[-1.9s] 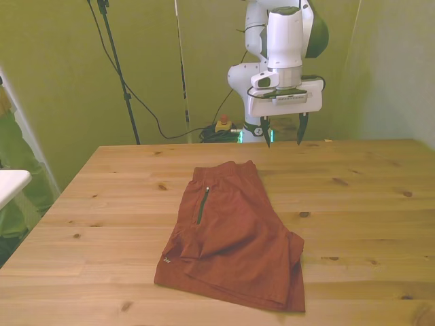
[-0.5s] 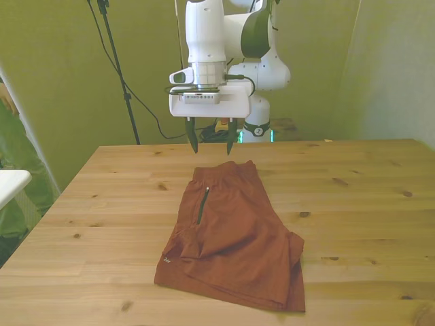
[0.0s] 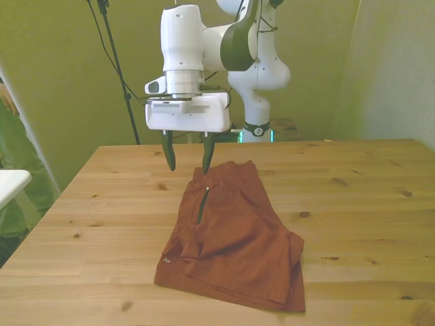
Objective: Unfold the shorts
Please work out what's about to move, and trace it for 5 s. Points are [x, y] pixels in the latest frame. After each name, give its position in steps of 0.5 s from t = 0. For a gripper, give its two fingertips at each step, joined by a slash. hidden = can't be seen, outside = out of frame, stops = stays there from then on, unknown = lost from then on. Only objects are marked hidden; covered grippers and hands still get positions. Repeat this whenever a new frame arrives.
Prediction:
rust-red shorts: [232, 241] [232, 241] [232, 241] [232, 241] [232, 241] [233, 241] [238, 239] [243, 236] [268, 241] stops
gripper: [173, 169]/[202, 173] [159, 215]/[186, 224] [174, 235]/[202, 246] [180, 240]/[200, 249] [181, 248]/[190, 251] [186, 233]/[186, 233] [252, 191]/[252, 191] [337, 183]/[337, 183] [387, 214]/[387, 214] [386, 207]/[392, 207] [319, 166]/[341, 166]

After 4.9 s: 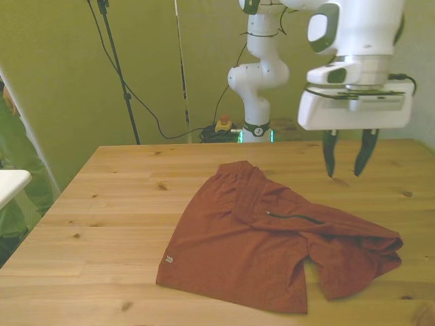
rust-red shorts: [268, 243] [268, 243] [268, 243] [268, 243] [268, 243] [268, 243] [268, 243] [268, 243] [268, 242] [275, 229] [284, 214]
gripper: [337, 175]/[359, 174] [247, 156]/[280, 154] [215, 197]/[248, 189] [227, 215]/[259, 203] [233, 221]/[263, 208] [234, 219]/[263, 207] [240, 216]/[258, 210] [248, 210]/[254, 208] [271, 189]/[271, 189] [309, 151]/[309, 151] [307, 143]/[307, 143]

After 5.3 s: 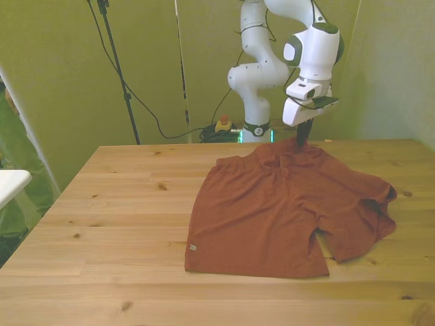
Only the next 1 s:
gripper: [302, 142]/[302, 142] [300, 140]/[305, 138] [299, 127]/[311, 122]

